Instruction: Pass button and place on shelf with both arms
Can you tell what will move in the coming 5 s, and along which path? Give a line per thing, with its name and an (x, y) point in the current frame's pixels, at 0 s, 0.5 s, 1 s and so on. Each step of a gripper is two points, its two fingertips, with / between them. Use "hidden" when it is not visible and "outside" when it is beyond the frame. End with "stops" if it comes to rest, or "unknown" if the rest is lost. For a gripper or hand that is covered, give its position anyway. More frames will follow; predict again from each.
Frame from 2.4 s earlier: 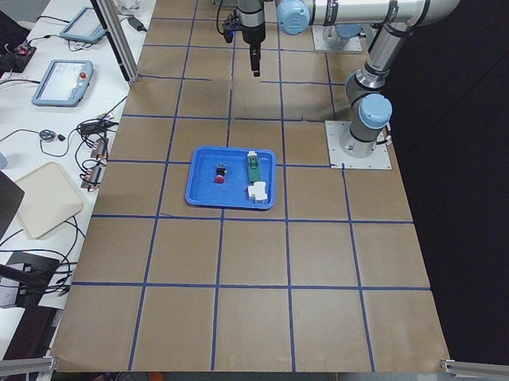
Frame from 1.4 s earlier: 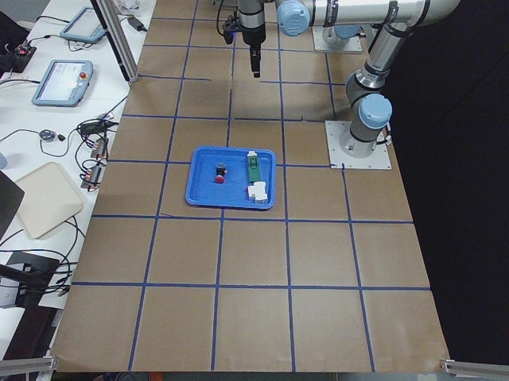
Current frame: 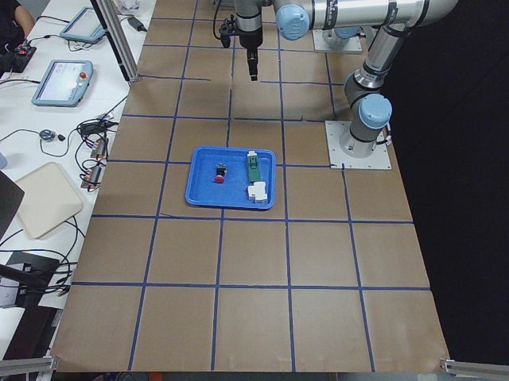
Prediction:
robot's left gripper: (251, 86)/(249, 70) (243, 122)/(231, 105) (245, 159)/(225, 145) (235, 171)/(212, 161) (226, 180)/(203, 173) (226, 181)/(204, 177) (225, 176)/(203, 175) (227, 178)/(205, 177) (226, 178)/(206, 177) (226, 178)/(208, 177) (223, 178)/(212, 177)

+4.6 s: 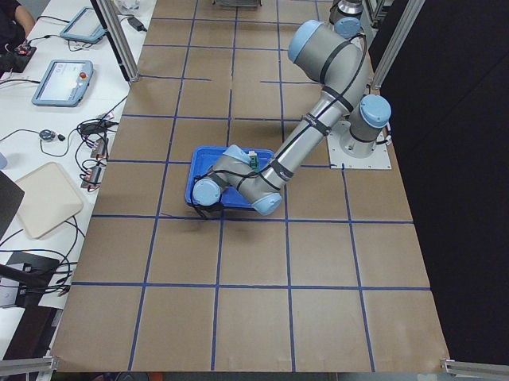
robot's left gripper: (226, 178)/(208, 177) (223, 178)/(213, 178) (225, 177)/(216, 177) (223, 164)/(213, 164) (215, 119)/(205, 119) (224, 71)/(214, 71) (229, 45)/(220, 46) (232, 37)/(224, 39) (235, 32)/(227, 34) (238, 31)/(230, 32) (239, 30)/(231, 32)
robot's right gripper: outside outside outside outside outside outside outside outside outside (249, 12)/(230, 11) (245, 17)/(226, 16)

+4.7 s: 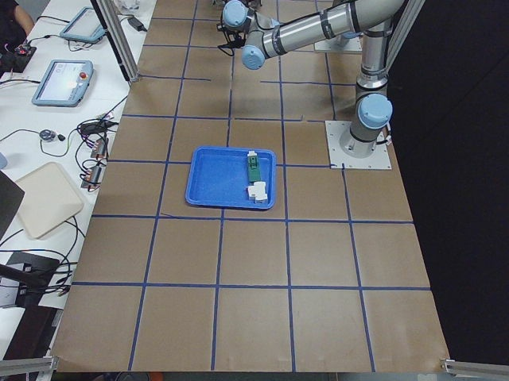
robot's left gripper: (238, 31)/(230, 32) (239, 29)/(231, 31) (238, 27)/(230, 29) (238, 27)/(230, 28) (238, 26)/(230, 28) (238, 24)/(230, 26) (240, 21)/(227, 24) (240, 20)/(221, 23) (224, 37)/(203, 37) (217, 79)/(196, 71) (230, 98)/(215, 85)
robot's right gripper: (246, 16)/(228, 14) (245, 18)/(226, 17) (246, 23)/(227, 22) (245, 24)/(227, 23) (239, 24)/(230, 23) (238, 23)/(230, 22) (238, 22)/(229, 22) (237, 20)/(228, 20) outside outside outside

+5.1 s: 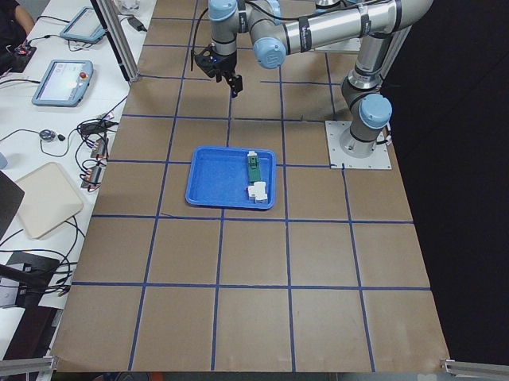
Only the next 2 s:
robot's left gripper: (234, 98)/(220, 84) (252, 88)/(241, 74) (254, 85)/(249, 70) (255, 80)/(252, 64) (258, 74)/(260, 58)

